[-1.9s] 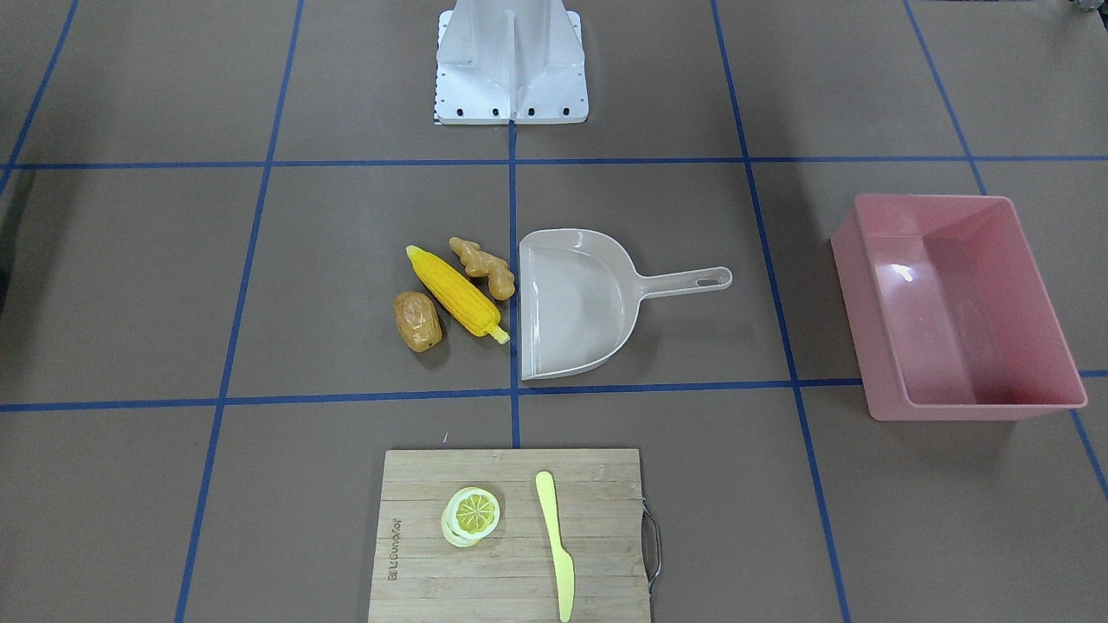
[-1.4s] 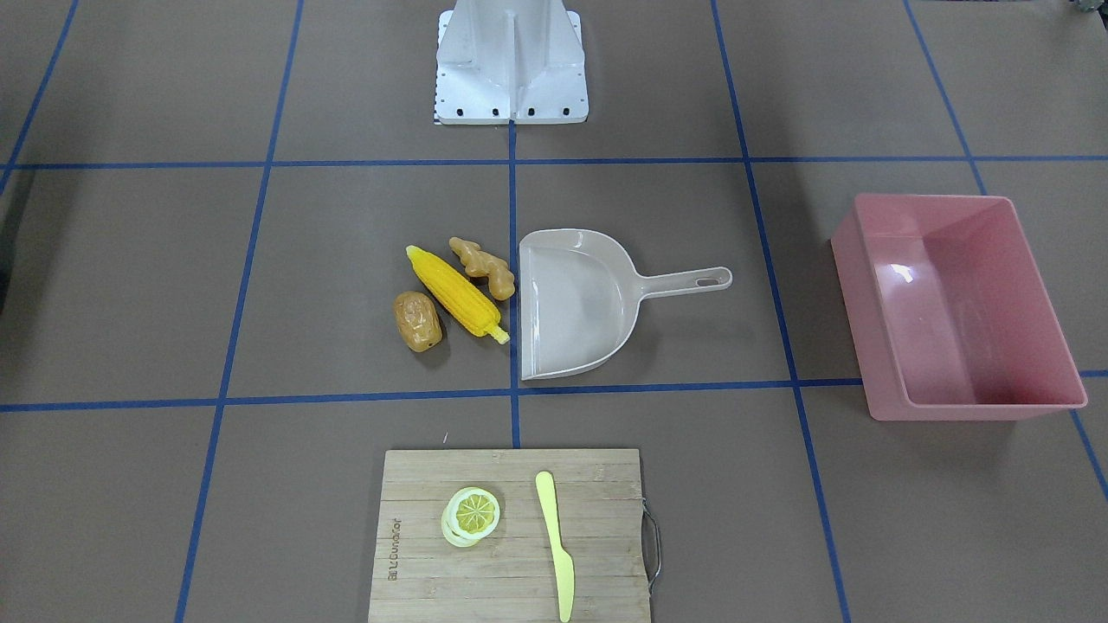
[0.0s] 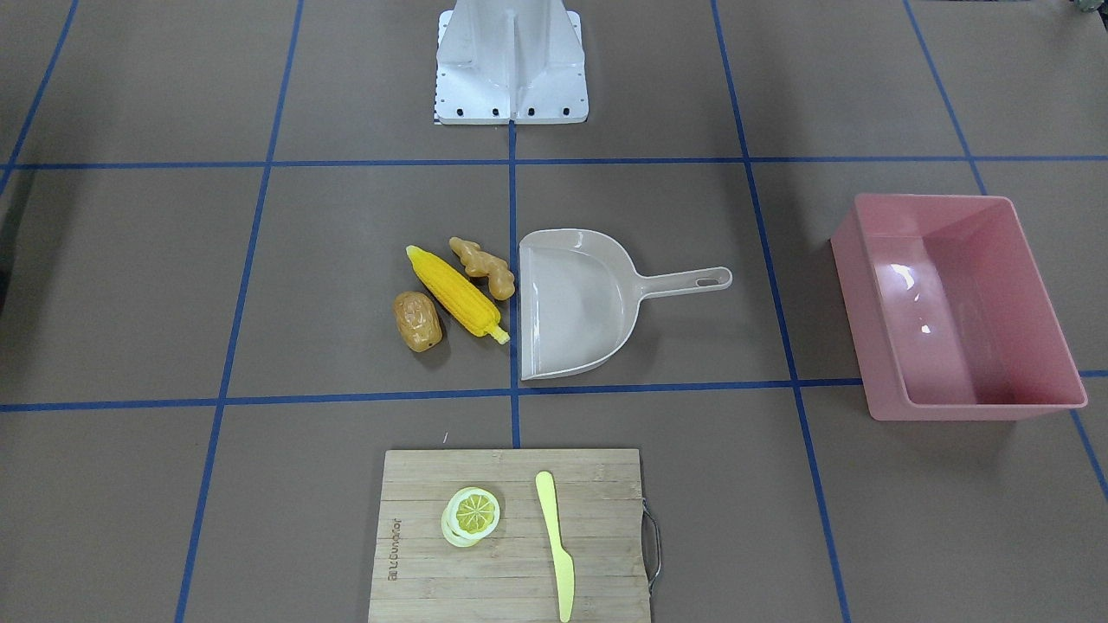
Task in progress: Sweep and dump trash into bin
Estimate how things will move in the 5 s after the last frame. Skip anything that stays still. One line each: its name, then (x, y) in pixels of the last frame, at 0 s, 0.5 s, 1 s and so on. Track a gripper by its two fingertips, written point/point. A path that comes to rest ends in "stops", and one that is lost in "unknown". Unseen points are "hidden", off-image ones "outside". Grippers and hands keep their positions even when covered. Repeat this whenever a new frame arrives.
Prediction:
white brush with black bristles: hidden hidden hidden hidden hidden hidden hidden (2, 286) (38, 281) (147, 276) (255, 272)
robot's left gripper: outside outside/(1088, 150) (1022, 243)/(958, 206) (858, 283)/(807, 228) (801, 280)/(757, 222) (727, 273)/(697, 212) (689, 277)/(676, 218) (677, 300)/(665, 241) (677, 314)/(663, 257) (670, 319)/(657, 263) (657, 319)/(644, 263)
robot's right gripper: outside outside outside outside outside (1, 211)/outside (0, 197)/outside outside (23, 202)/(4, 206) (109, 192)/(90, 196) (261, 184)/(243, 188)

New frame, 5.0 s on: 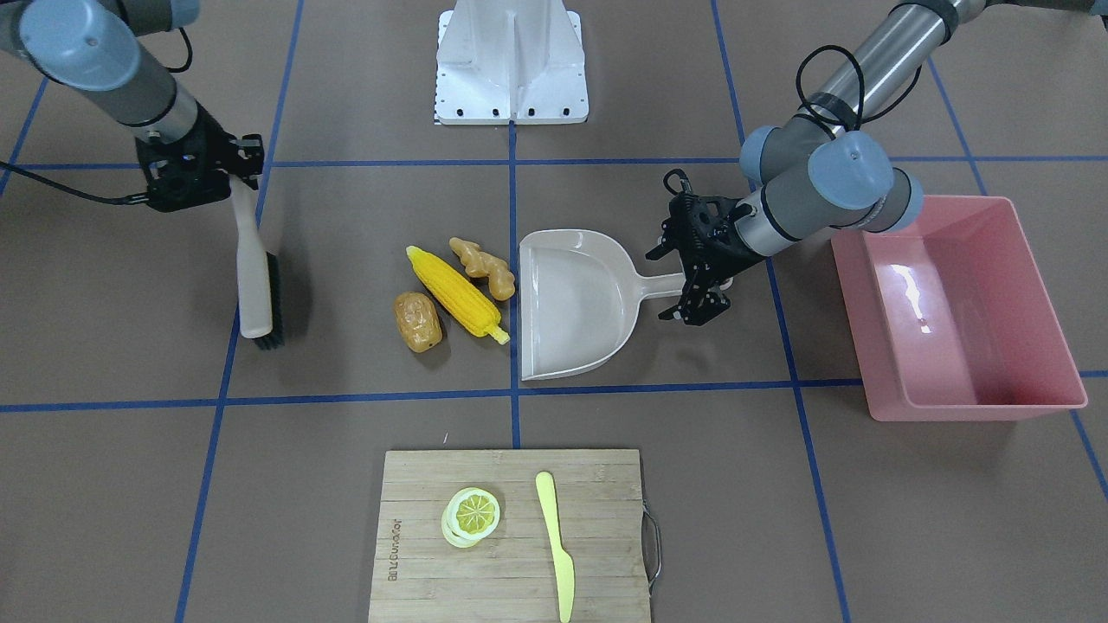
white brush with black bristles: (255, 272) (305, 277) (356, 282) (406, 287) (453, 283) (501, 279) (532, 276) (543, 274) (555, 272) (527, 266) (490, 258)
yellow corn cob: (455, 292) (459, 290) (463, 288) (467, 286) (501, 277) (536, 268) (559, 263) (566, 264) stops
ginger root: (483, 267) (485, 265) (488, 263) (490, 261) (516, 250) (543, 238) (558, 232) stops
brown potato: (417, 320) (426, 320) (435, 319) (445, 318) (492, 320) (541, 321) (572, 322) (581, 321) (590, 320) (596, 320) (600, 319)
robot's right gripper: (259, 184)/(241, 188) (356, 183)/(338, 187) (366, 194)/(348, 196) (408, 196)/(391, 197) (456, 197)/(440, 200) (495, 189)/(478, 193) (528, 180)/(511, 183) (543, 168)/(526, 173) (545, 169)/(528, 173) (538, 167)/(520, 171) (491, 154)/(473, 155)

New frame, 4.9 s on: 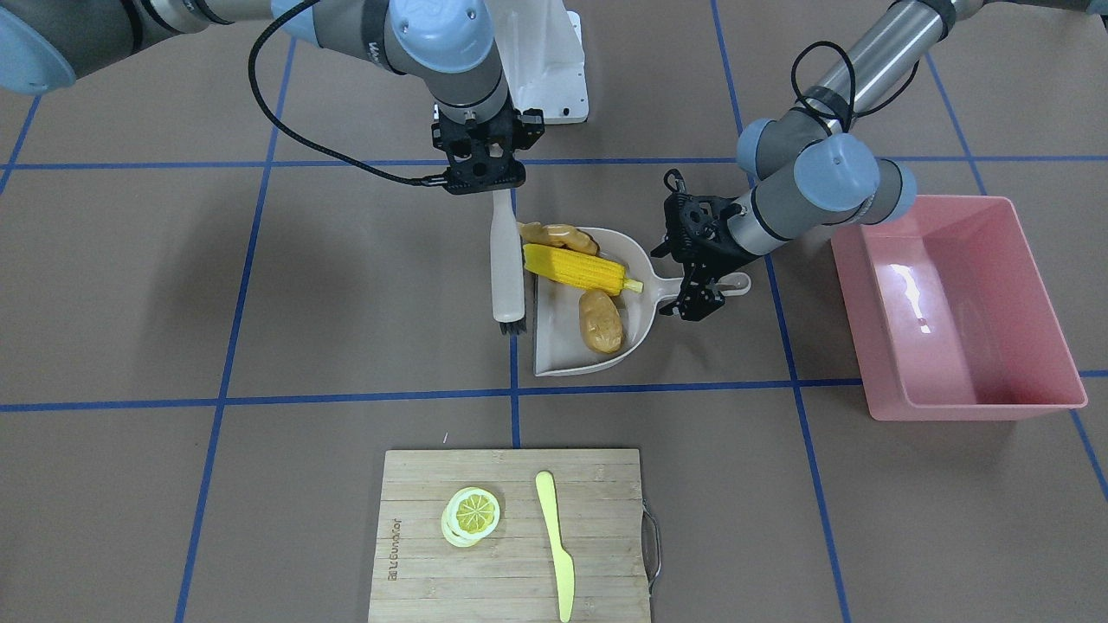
white dustpan: (602, 299) (598, 295) (595, 289) (592, 282) (591, 280) (591, 278) (593, 274) (595, 271) (658, 277) (736, 286) (846, 276)
white brush with black bristles: (505, 261) (452, 249) (464, 237) (484, 226) (512, 225) (520, 230) (474, 247) (427, 265) (289, 271) (127, 275) (64, 271)
yellow corn cob: (575, 268) (564, 264) (563, 259) (563, 255) (562, 252) (561, 250) (562, 246) (562, 243) (620, 249) (694, 257) (799, 249)
ginger root: (557, 237) (547, 232) (549, 230) (554, 229) (561, 227) (567, 226) (571, 225) (574, 224) (629, 229) (698, 236) (802, 228)
brown potato: (601, 320) (598, 317) (597, 311) (597, 305) (597, 303) (598, 300) (602, 298) (605, 295) (672, 299) (756, 305) (870, 290)
robot's left gripper: (658, 314)/(650, 260) (644, 310)/(637, 257) (642, 309)/(635, 258) (639, 297)/(636, 278) (639, 297)/(636, 278) (636, 293)/(633, 274) (641, 292)/(638, 272) (648, 287)/(645, 268) (686, 284)/(681, 265) (784, 292)/(774, 273) (901, 282)/(886, 263)
robot's right gripper: (510, 157)/(492, 160) (466, 148)/(447, 147) (476, 133)/(458, 133) (494, 128)/(477, 128) (530, 129)/(513, 129) (552, 121)/(534, 122) (536, 130)/(516, 130) (436, 165)/(417, 165) (296, 187)/(277, 188) (147, 189)/(127, 190) (53, 186)/(34, 188)

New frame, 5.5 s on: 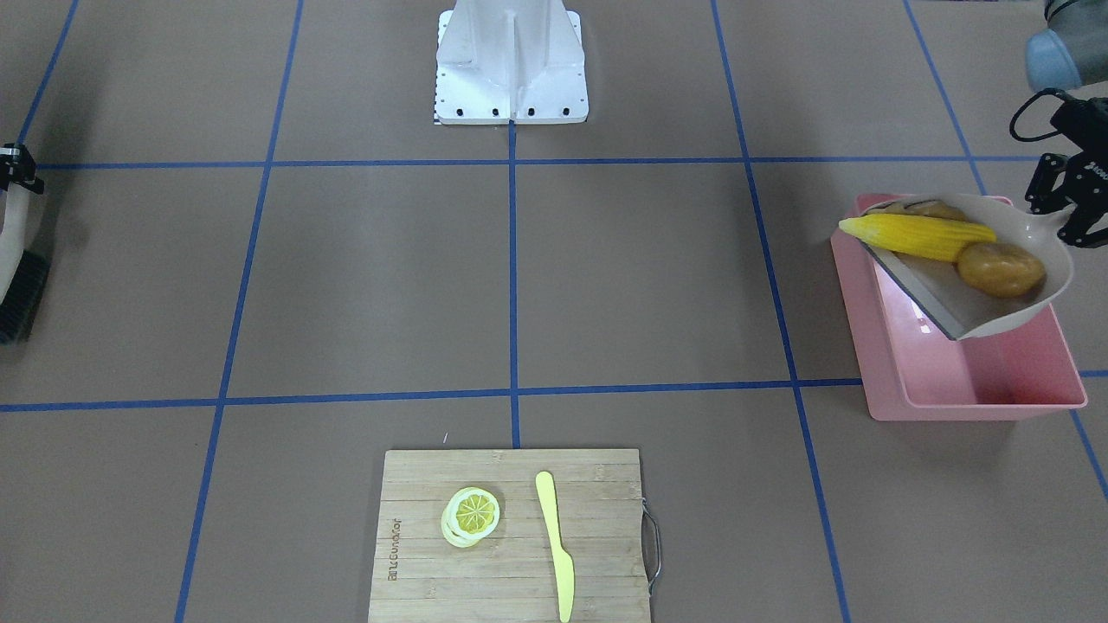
white dustpan: (973, 261) (1051, 269) (1079, 303) (1086, 315) (1089, 320) (1092, 325) (1093, 321) (1094, 316) (1014, 317) (913, 321) (781, 303)
yellow corn cob: (921, 237) (1002, 245) (1008, 275) (996, 287) (981, 294) (966, 301) (954, 314) (942, 328) stops
ginger root: (923, 216) (1012, 226) (1031, 263) (1043, 274) (1055, 276) (1066, 279) (984, 268) (902, 258) (885, 256) stops
brown potato: (1001, 268) (1074, 273) (1046, 296) (1003, 322) (960, 349) (918, 376) stops
robot's left gripper: (1029, 258)/(1013, 241) outside outside outside outside outside outside outside outside (1002, 340)/(990, 321) (774, 315)/(767, 295)
robot's right gripper: (32, 187)/(14, 190) (35, 187)/(3, 191) (37, 185)/outside (23, 179)/outside outside outside outside stops

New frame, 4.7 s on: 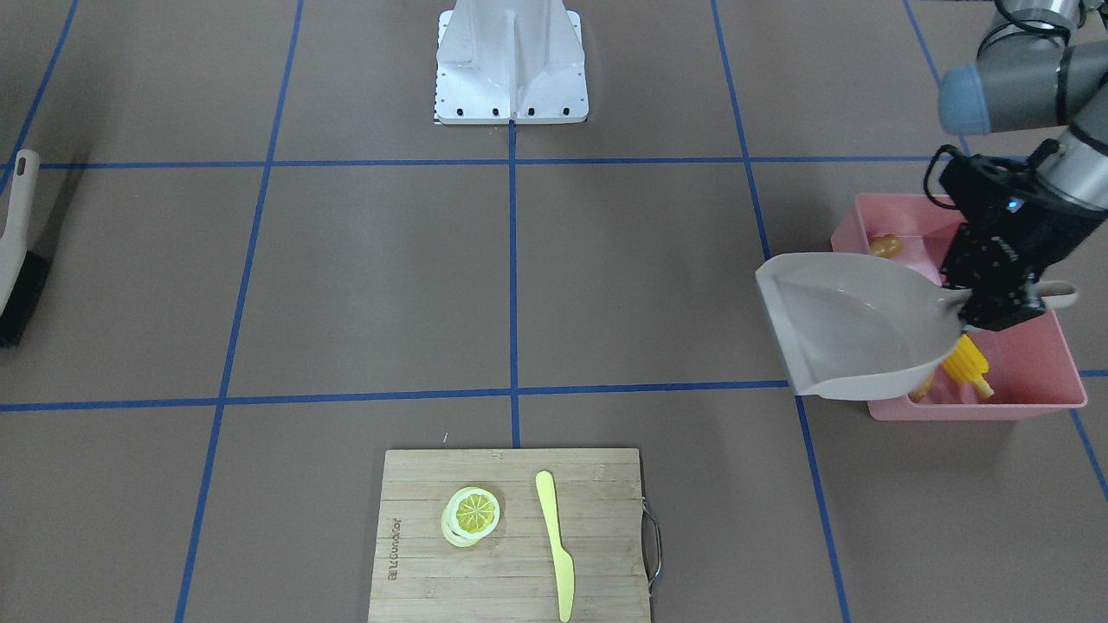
white dustpan: (869, 322) (715, 289) (606, 268) (590, 270) (590, 270) (588, 268) stops
robot's left gripper: (898, 337)/(887, 318) (711, 294)/(707, 274) (649, 284)/(647, 266) (648, 286)/(644, 267) (651, 281)/(647, 263) (643, 273)/(639, 255) (641, 272)/(637, 254) (638, 271)/(635, 253) (637, 272)/(635, 254) (641, 283)/(634, 235) (685, 293)/(669, 240)

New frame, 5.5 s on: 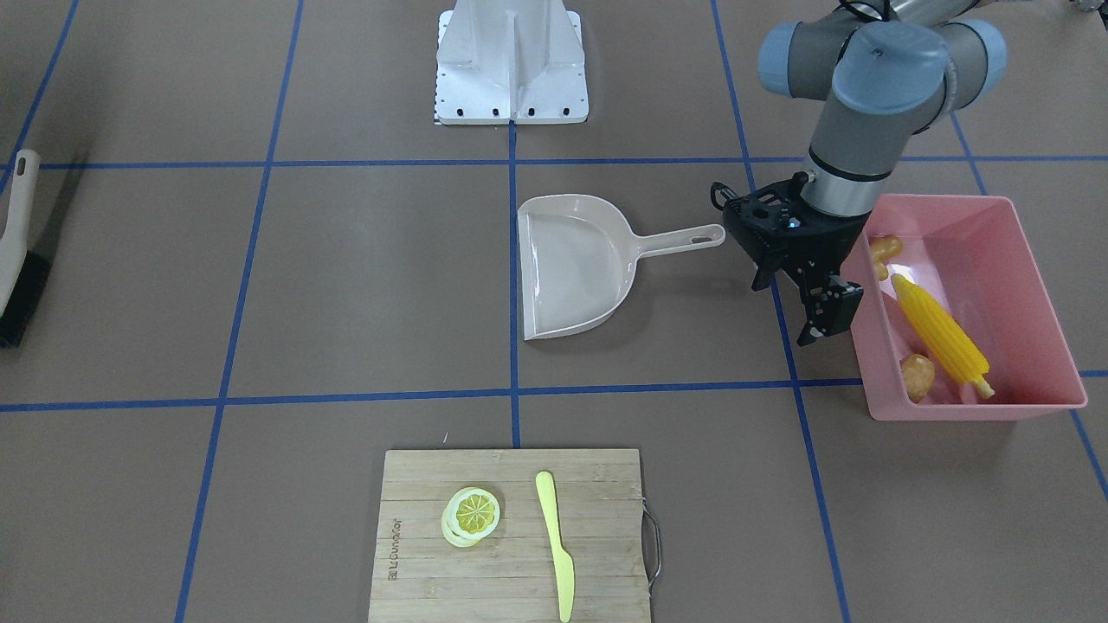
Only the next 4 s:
robot's left gripper: (800, 344)/(758, 293) (893, 336)/(827, 291) (1028, 274)/(961, 241) outside/(1085, 208) outside/(1106, 169) outside/(1104, 156) stops

